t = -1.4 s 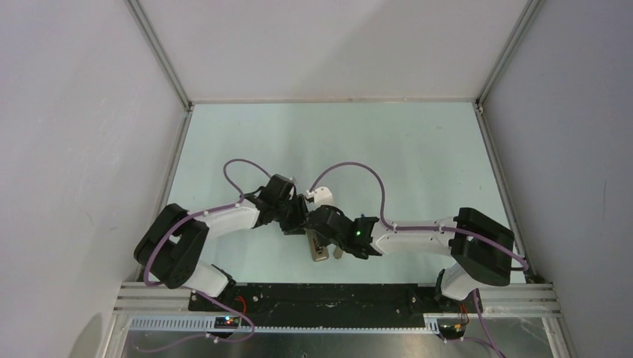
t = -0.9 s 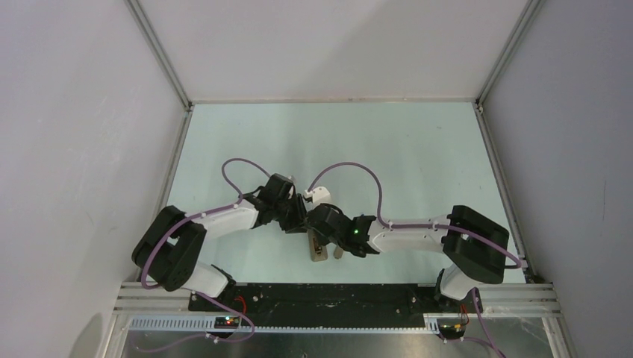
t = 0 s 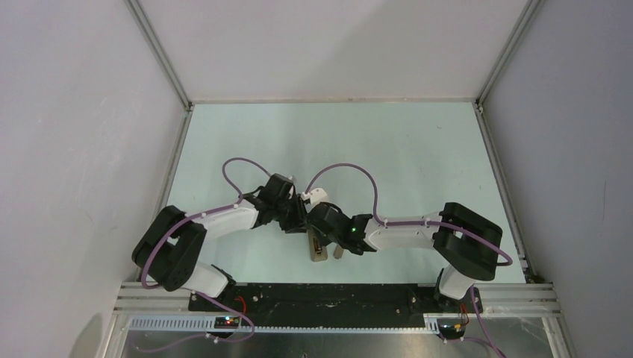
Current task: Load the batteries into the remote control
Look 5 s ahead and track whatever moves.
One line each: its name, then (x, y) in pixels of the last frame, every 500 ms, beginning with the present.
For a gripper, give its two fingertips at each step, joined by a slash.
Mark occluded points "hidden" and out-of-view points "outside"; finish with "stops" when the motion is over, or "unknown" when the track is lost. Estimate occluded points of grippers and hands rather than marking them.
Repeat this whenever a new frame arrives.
beige remote control: (315, 241) (315, 242) (315, 242) (315, 242) (315, 242) (314, 242) (313, 241) (309, 235) (306, 227) (313, 212) (312, 214)
robot's left gripper: (307, 229)/(314, 227) (307, 231)/(313, 228) (307, 231)/(313, 229) (306, 232)/(314, 229) (299, 213)/(310, 210) (265, 211)/(278, 204) (258, 216)/(274, 207) (259, 219)/(278, 209) (275, 213)/(292, 205) (293, 199)/(307, 193) (303, 200)/(310, 196)
robot's right gripper: (315, 233)/(316, 232) (313, 235)/(314, 235) (313, 240)/(313, 240) (313, 241)/(314, 240) (312, 242)/(331, 235) (307, 246)/(328, 237) (312, 249)/(327, 243) (312, 250)/(325, 244) (306, 236)/(320, 229) (309, 222)/(323, 217) (309, 224)/(324, 220)

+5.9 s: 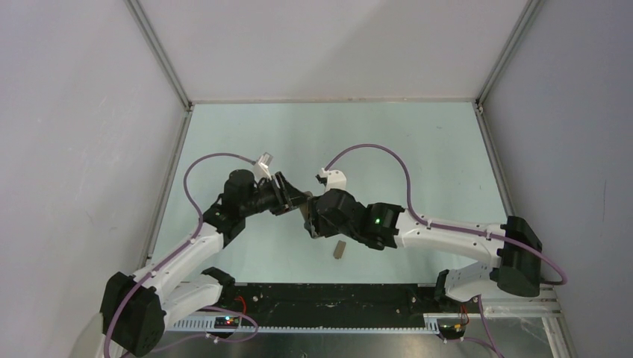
beige remote control: (312, 215) (311, 213) (311, 215) (308, 219) stops
robot's right gripper: (307, 224)/(322, 220) (305, 222)/(320, 219) (303, 222)/(322, 218) (313, 212)/(319, 211) (311, 213)/(313, 212) (309, 218)/(310, 218) (306, 220)/(306, 220) (303, 220)/(303, 220) (301, 225)/(301, 225) (299, 224)/(303, 222) (302, 216)/(306, 214)

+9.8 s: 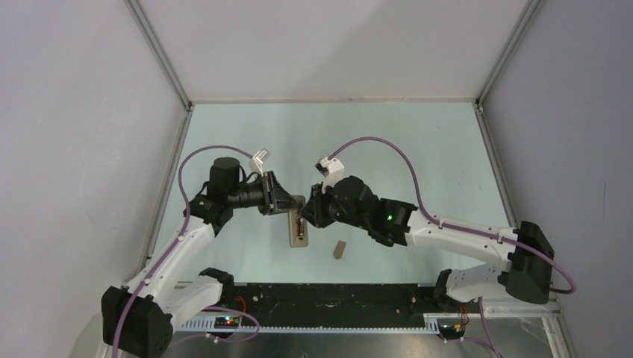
beige remote control: (298, 222) (298, 221) (299, 221) (298, 221) (297, 223) (297, 224) (296, 225) (295, 224) (292, 219) (290, 213) (287, 208)
robot's left gripper: (300, 206)/(302, 205) (299, 206)/(302, 204) (299, 206)/(302, 204) (300, 207)/(302, 205) (299, 208)/(302, 206) (298, 210)/(301, 208) (298, 212)/(301, 210) (295, 210)/(298, 208) (294, 205)/(296, 203) (290, 199)/(293, 198) (285, 192)/(288, 191)
robot's right gripper: (299, 212)/(301, 212) (298, 221)/(298, 221) (298, 220)/(301, 218) (300, 213)/(305, 211) (301, 214)/(303, 214) (300, 218)/(300, 218) (297, 221)/(297, 221) (295, 219)/(295, 219) (293, 221)/(293, 221) (295, 215)/(301, 214) (296, 204)/(314, 220)

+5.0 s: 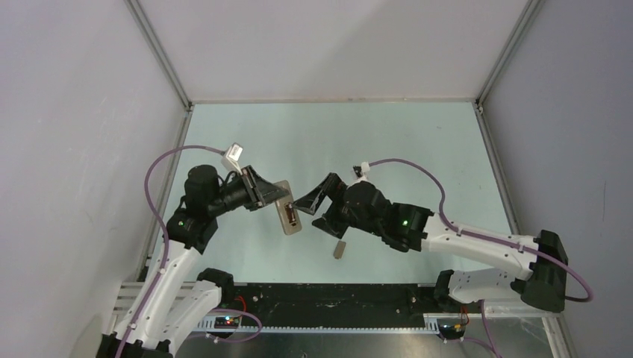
beige remote control: (287, 208) (286, 201) (285, 197) (284, 196) (283, 194) (283, 195) (285, 198) (287, 210) (293, 188) (298, 182) (298, 194)
robot's left gripper: (285, 192)/(288, 191) (283, 185)/(286, 184) (281, 181)/(284, 180) (279, 180)/(282, 179) (278, 179)/(281, 178) (278, 179)/(281, 178) (282, 181)/(285, 181) (290, 194)/(292, 196) (298, 173)/(300, 175) (303, 166)/(305, 168) (302, 180)/(305, 180)
robot's right gripper: (294, 204)/(312, 221) (285, 197)/(295, 224) (286, 190)/(291, 219) (285, 189)/(287, 216) (285, 195)/(286, 214) (286, 190)/(287, 214) (308, 203)/(314, 227) (342, 205)/(359, 210) (365, 203)/(381, 207) (367, 210)/(374, 209) (364, 221)/(369, 220)

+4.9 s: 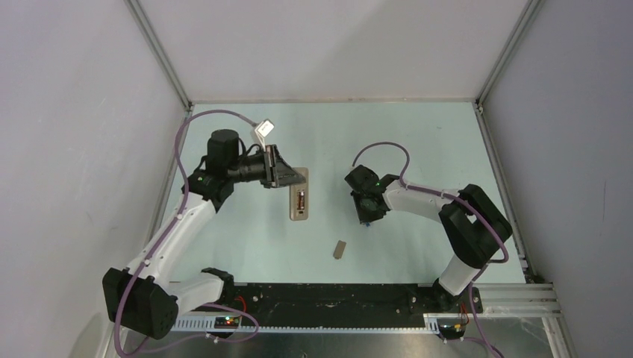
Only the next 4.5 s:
beige remote control: (299, 194) (296, 198) (295, 196) (292, 194) (289, 198) (289, 201) (290, 202) (291, 203) (293, 208) (293, 210)
blue battery: (365, 220) (363, 219) (343, 206) (330, 205) hidden hidden hidden (374, 225) (371, 221) (370, 221)
robot's left gripper: (302, 179)/(305, 179) (300, 183)/(303, 183) (297, 180)/(300, 180) (294, 178)/(297, 178) (291, 182)/(294, 182) (290, 187)/(293, 188) (290, 187)/(293, 188) (291, 187)/(294, 188) (294, 193)/(297, 193) (294, 195)/(297, 195)
robot's right gripper: (364, 221)/(369, 220) (364, 220)/(365, 219) (340, 201)/(341, 200) (331, 206)/(332, 205) (359, 195)/(360, 195) (393, 246)/(394, 247) (382, 235)/(388, 246) (382, 213)/(391, 218) (371, 210)/(375, 209) (374, 215)/(377, 214)

